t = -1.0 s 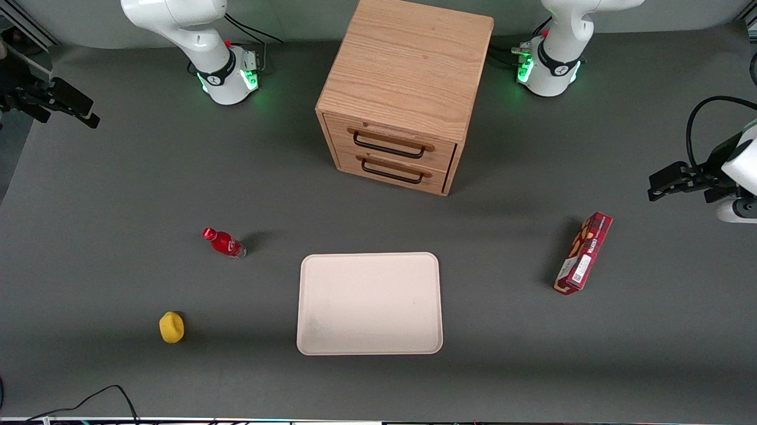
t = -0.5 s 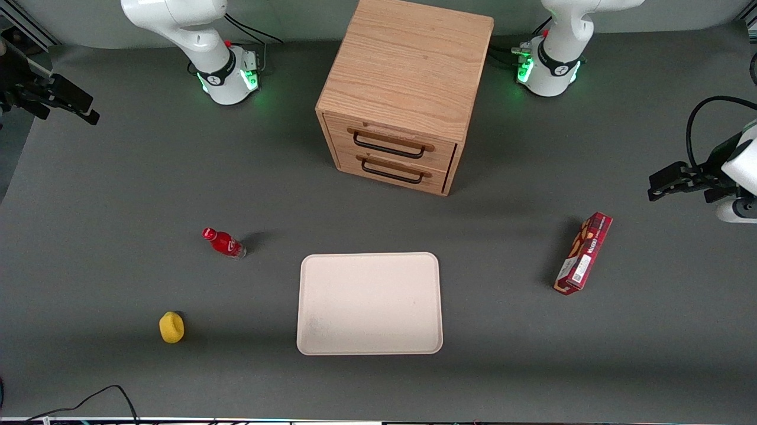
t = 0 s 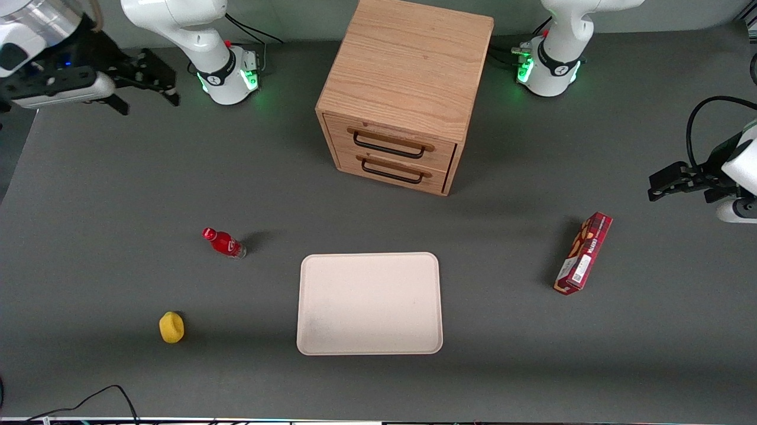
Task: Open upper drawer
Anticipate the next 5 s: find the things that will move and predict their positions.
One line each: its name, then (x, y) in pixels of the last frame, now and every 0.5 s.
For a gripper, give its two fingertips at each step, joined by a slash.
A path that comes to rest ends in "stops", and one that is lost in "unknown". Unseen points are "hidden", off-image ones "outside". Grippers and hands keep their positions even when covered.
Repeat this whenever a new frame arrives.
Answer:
wooden upper drawer with black handle: (405, 86) (405, 86) (405, 86) (405, 86) (405, 86) (402, 94) (395, 115) (390, 132) (383, 151) (378, 172) (374, 184)
gripper: (129, 112)/(176, 104) (248, 135)/(280, 101) (338, 182)/(352, 146) (372, 186)/(383, 151) (380, 179)/(392, 144) (379, 183)/(391, 149) (368, 206)/(382, 173) (358, 227)/(374, 195) (343, 248)/(361, 216) (332, 270)/(351, 238) (323, 284)/(344, 253)

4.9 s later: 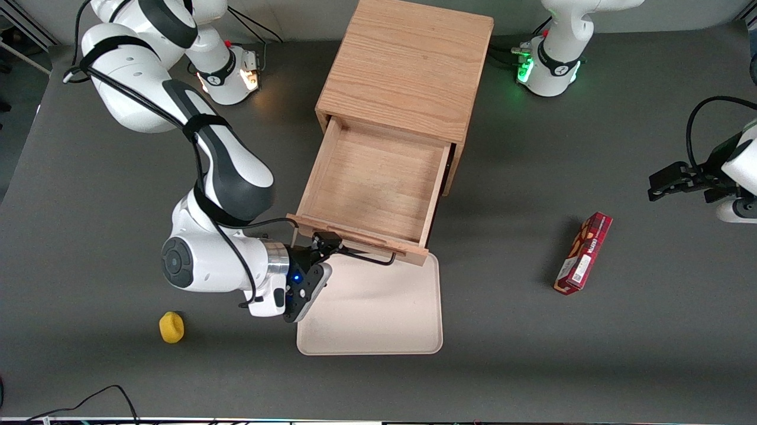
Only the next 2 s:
gripper: (325, 282)/(345, 250) (313, 295)/(334, 263) (278, 277)/(312, 249) (162, 180)/(211, 168) (91, 110)/(138, 115)

